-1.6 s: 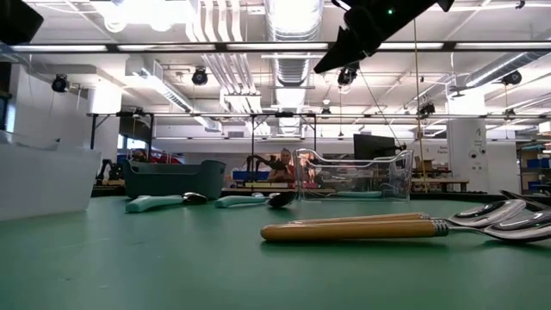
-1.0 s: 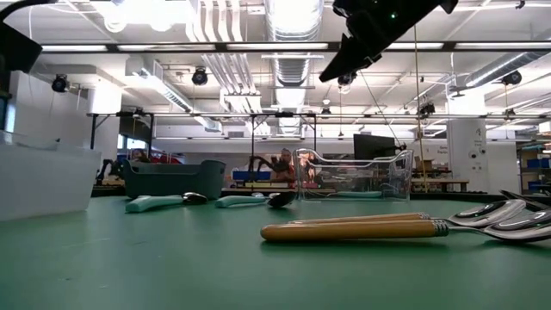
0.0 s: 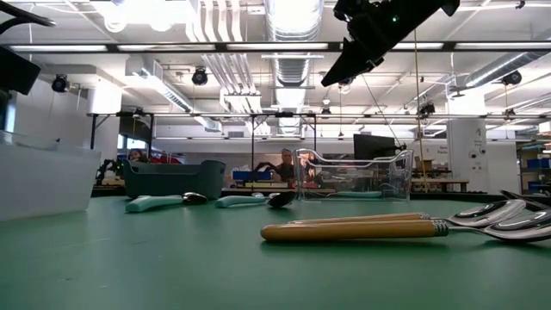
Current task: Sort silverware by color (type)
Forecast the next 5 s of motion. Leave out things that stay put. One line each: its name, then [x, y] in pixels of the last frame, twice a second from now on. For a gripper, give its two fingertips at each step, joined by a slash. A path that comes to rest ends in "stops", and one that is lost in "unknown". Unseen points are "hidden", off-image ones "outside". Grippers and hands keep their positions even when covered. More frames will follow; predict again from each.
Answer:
robot's left gripper: outside outside outside outside [82, 66]/[83, 64] [181, 52]/[181, 52] [217, 51]/[217, 51] [232, 21]/[232, 21] [234, 34]/[234, 34] stops
robot's right gripper: [322, 85]/[322, 85] [323, 85]/[323, 85] [323, 87]/[323, 87] [323, 87]/[323, 87] [322, 84]/[322, 84] [320, 88]/[320, 88] [322, 90]/[322, 90] [329, 94]/[329, 95] [361, 108]/[362, 108] [393, 95]/[393, 95] [531, 119]/[531, 119]

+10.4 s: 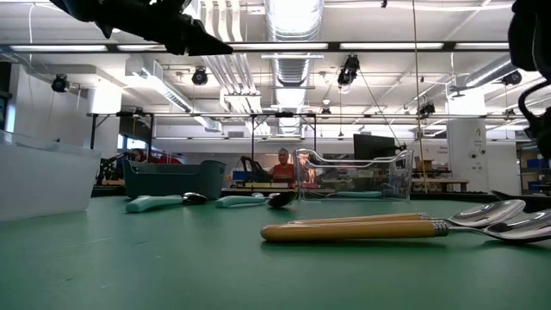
wooden-handled spoon: hidden hidden [452, 112] [347, 71] [299, 44] [294, 37] [293, 35] [292, 32] [291, 33] [274, 44] [248, 60]
robot's left gripper: [231, 50]/[231, 50] [231, 50]/[231, 50] [231, 49]/[231, 49] [230, 29]/[230, 29] [253, 30]/[250, 26] [283, 36]/[269, 22] [303, 46]/[289, 30] [303, 41]/[299, 37] [301, 40]/[300, 39] [283, 64]/[282, 64] [228, 82]/[229, 83]
robot's right gripper: outside outside [382, 102]/[382, 102] [312, 61]/[312, 61] [296, 7]/[296, 7] [296, 2]/[296, 2] outside outside [296, 3]/[296, 5] [299, 14]/[301, 19] [308, 43]/[312, 47]

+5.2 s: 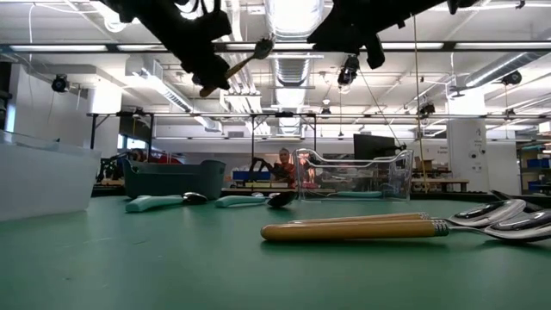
wooden-handled spoon: [238, 67] [236, 73] [244, 85] [249, 89] [252, 86] [256, 85] [258, 82] [260, 73] [267, 77] [273, 103] [270, 112]
robot's left gripper: [226, 86]/[227, 86] [222, 91]/[222, 91] [225, 97]/[226, 98] [233, 100]/[233, 101] [238, 98]/[239, 99] [243, 92]/[245, 100] [247, 84]/[247, 92] [233, 82]/[230, 83] [221, 92]/[217, 94] [252, 60]/[250, 55] [282, 99]/[281, 95]
robot's right gripper: [307, 44]/[311, 49] [296, 47]/[301, 51] [290, 69]/[290, 64] [286, 76]/[285, 71] [285, 78]/[284, 76] [290, 80]/[290, 80] [302, 85]/[302, 85] [298, 79]/[298, 79] [310, 86]/[310, 86] [315, 107]/[315, 107] [312, 103]/[312, 103]

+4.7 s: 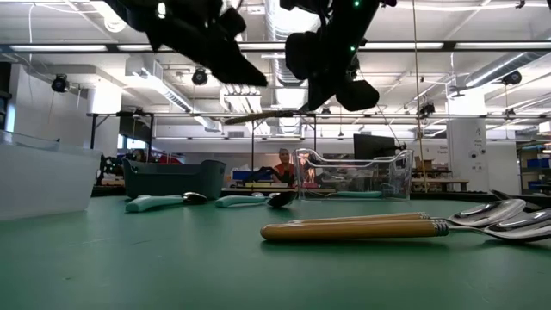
wooden-handled spoon: [272, 115] [269, 110] [267, 109] [265, 110] [235, 110] [199, 110] [163, 109] [165, 133] [168, 157] stops
robot's left gripper: [267, 84]/[265, 80] [283, 103]/[281, 99] [283, 110]/[282, 108] [281, 111]/[281, 110] [271, 103]/[271, 102] [230, 111]/[230, 112] [179, 124]/[179, 125] [166, 150]/[165, 151] [176, 164]/[176, 165] [181, 167]/[181, 168] [186, 167]/[185, 168]
robot's right gripper: [313, 108]/[312, 108] [312, 103]/[312, 103] [311, 102]/[311, 102] [308, 102]/[308, 102] [305, 98]/[301, 89] [297, 79]/[294, 69] [302, 69]/[302, 62] [307, 79]/[308, 75] [320, 93]/[320, 89] stops

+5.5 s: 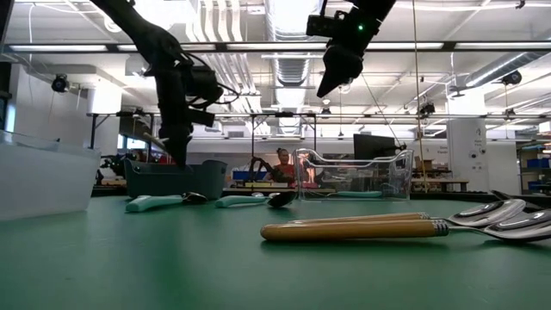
robot's left gripper: [183, 168]/[183, 169] [180, 172]/[180, 173] [182, 172]/[182, 173] [182, 172]/[182, 173] [182, 172]/[182, 173] [181, 171]/[182, 173] [184, 149]/[185, 151] [192, 119]/[193, 120] [192, 105]/[193, 104] [198, 81]/[197, 79] [199, 82]/[198, 79]
robot's right gripper: [319, 96]/[320, 92] [317, 95]/[319, 91] [313, 96]/[315, 92] [299, 96]/[303, 94] [291, 103]/[296, 101] [293, 107]/[298, 104] [293, 107]/[298, 104] [291, 104]/[296, 102] [288, 101]/[293, 99] [280, 79]/[287, 79] [269, 31]/[275, 39]

